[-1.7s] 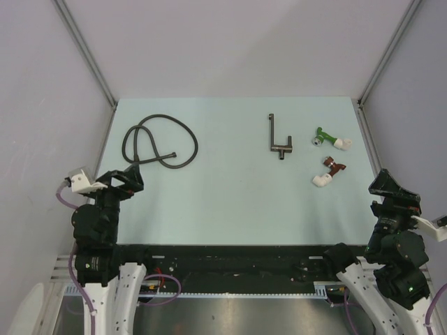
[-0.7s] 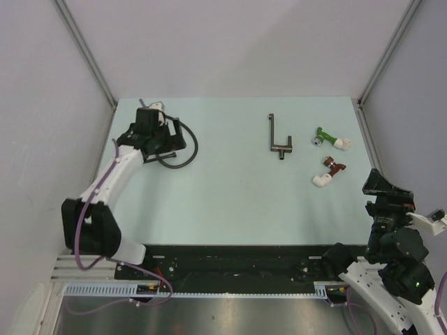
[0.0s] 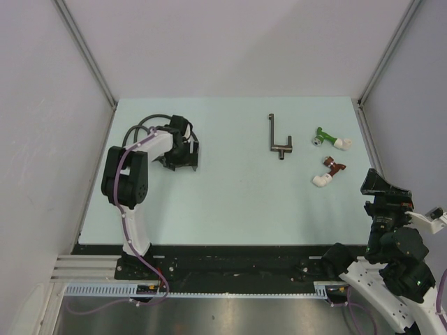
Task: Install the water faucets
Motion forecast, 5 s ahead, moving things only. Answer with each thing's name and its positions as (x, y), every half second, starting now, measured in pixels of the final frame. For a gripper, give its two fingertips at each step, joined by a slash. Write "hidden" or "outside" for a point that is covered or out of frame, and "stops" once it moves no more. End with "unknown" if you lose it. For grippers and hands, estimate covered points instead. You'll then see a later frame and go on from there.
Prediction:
dark flexible hose: (159, 142) (159, 142) (159, 142) (159, 142) (159, 142) (164, 142) (184, 155) (195, 162) stops
robot's left gripper: (176, 170)/(195, 170) (180, 166)/(198, 168) (138, 144)/(150, 139) (133, 151)/(143, 147) (142, 154)/(144, 153) (168, 134)/(169, 134) (211, 180)/(211, 180) (232, 213)/(238, 212) (226, 202)/(239, 203) (226, 192)/(240, 207) (241, 191)/(247, 207)
robot's right gripper: (372, 169)/(380, 187) (372, 169)/(380, 187) (370, 169)/(379, 187) (370, 169)/(379, 187) (370, 169)/(379, 187) (365, 169)/(376, 185) (314, 167)/(336, 171) (271, 185)/(292, 184) (261, 203)/(282, 201) (274, 194)/(295, 196) (285, 189)/(306, 193)

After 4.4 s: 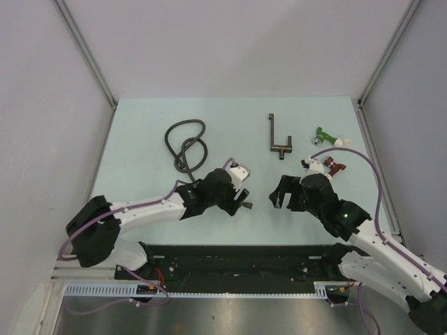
dark metal long-spout faucet: (279, 140) (279, 140) (279, 140) (279, 140) (279, 140) (280, 139) (279, 141) (270, 167) (263, 191) stops
robot's left gripper: (227, 191)/(241, 204) (239, 191)/(245, 207) (249, 197)/(251, 205) (235, 195)/(237, 198) (226, 178)/(229, 181) (229, 176)/(232, 181) stops
robot's right gripper: (271, 196)/(292, 197) (284, 189)/(305, 192) (284, 189)/(305, 192) (284, 182)/(304, 187) (277, 157)/(297, 162) (277, 150)/(292, 154) (282, 153)/(283, 153) (271, 195)/(273, 195) (264, 197)/(285, 199) (273, 188)/(286, 190) (260, 189)/(272, 188)

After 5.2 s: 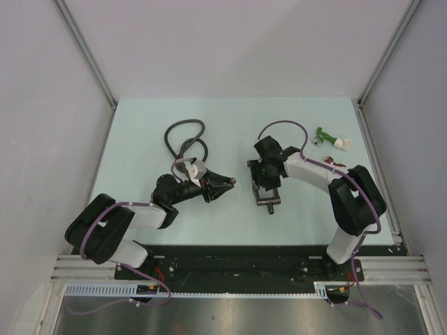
dark flexible hose: (191, 158) (191, 158) (191, 158) (191, 158) (192, 160) (193, 164) (193, 165) (193, 166) (193, 167) (197, 167) (198, 167)
dark metal long-spout faucet: (263, 191) (261, 191) (258, 176) (241, 163) (226, 166) (216, 172) (210, 175) stops
robot's left gripper: (231, 179)/(233, 185) (231, 179)/(233, 185) (231, 178)/(233, 184) (230, 181)/(231, 186) (232, 187)/(234, 192) (223, 190)/(224, 196) (220, 191)/(221, 197) (216, 193)/(218, 199) (213, 193)/(214, 199) stops
robot's right gripper: (254, 190)/(266, 189) (252, 194)/(257, 193) (253, 187)/(255, 187) (239, 158)/(241, 157) (218, 167)/(220, 165) (207, 176)/(208, 174) (203, 182)/(205, 179) (200, 184)/(202, 182) stops

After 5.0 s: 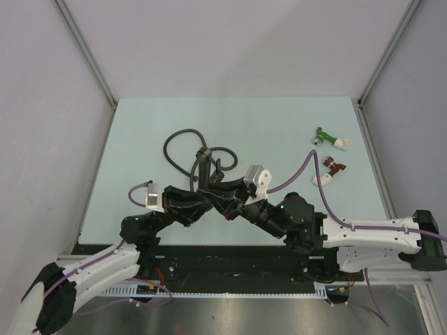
dark metal long-spout faucet: (210, 177) (211, 177) (211, 177) (211, 178) (215, 178) (219, 180) (218, 183) (216, 186) (224, 178) (230, 174) (232, 174)
robot's left gripper: (213, 194)/(214, 199) (215, 193)/(216, 198) (216, 195)/(218, 201) (218, 196)/(219, 202) (219, 196)/(221, 201) (223, 197)/(225, 202) (223, 197)/(226, 201) (222, 194)/(224, 198) (225, 193)/(228, 197) stops
robot's right gripper: (199, 187)/(201, 185) (202, 186)/(203, 183) (201, 185)/(203, 183) (201, 187)/(203, 186) (203, 185)/(206, 184) (209, 184)/(211, 183) (209, 184)/(213, 183) (205, 190)/(210, 188) (218, 181)/(218, 181) (218, 182)/(226, 178) (227, 189)/(242, 174)

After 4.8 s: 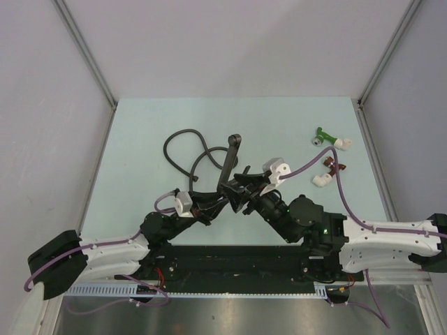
dark metal long-spout faucet: (233, 173) (232, 177) (234, 175) (237, 171) (237, 172) (238, 179) (239, 181) (239, 183) (242, 182) (249, 182) (249, 185)
robot's left gripper: (228, 192)/(230, 196) (229, 194)/(231, 199) (229, 198)/(231, 203) (229, 199)/(231, 204) (229, 201)/(231, 206) (226, 196)/(229, 200) (228, 198)/(231, 202) (218, 181)/(235, 201) (208, 161)/(227, 185) (230, 183)/(235, 204) (238, 193)/(239, 211)
robot's right gripper: (222, 183)/(235, 174) (235, 204)/(247, 179) (236, 205)/(240, 177) (231, 206)/(232, 181) (229, 199)/(229, 191) (228, 189)/(233, 184) (232, 190)/(238, 187) (225, 192)/(231, 190) (233, 188)/(239, 185) (242, 186)/(248, 182) (244, 191)/(249, 186)

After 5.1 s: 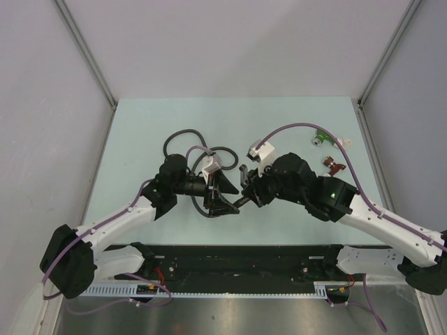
dark metal long-spout faucet: (249, 185) (249, 184) (250, 187) (250, 186) (245, 184) (240, 181) (246, 211) (250, 223) (245, 220) (238, 216) (233, 213)
robot's left gripper: (239, 194)/(240, 211) (244, 207)/(244, 208) (243, 201)/(245, 205) (241, 194)/(244, 198) (242, 191)/(245, 194) (227, 185)/(230, 189) (232, 208)/(233, 213) (237, 219)/(237, 225) (239, 221)/(239, 226) (237, 217)/(238, 222) (231, 198)/(233, 203)
robot's right gripper: (244, 191)/(249, 186) (244, 192)/(249, 187) (246, 189)/(252, 185) (247, 187)/(254, 185) (246, 184)/(260, 180) (259, 182)/(279, 168) (270, 215)/(280, 183) (261, 230)/(258, 196) (248, 235)/(242, 209) (242, 221)/(241, 214) (236, 201)/(239, 196)

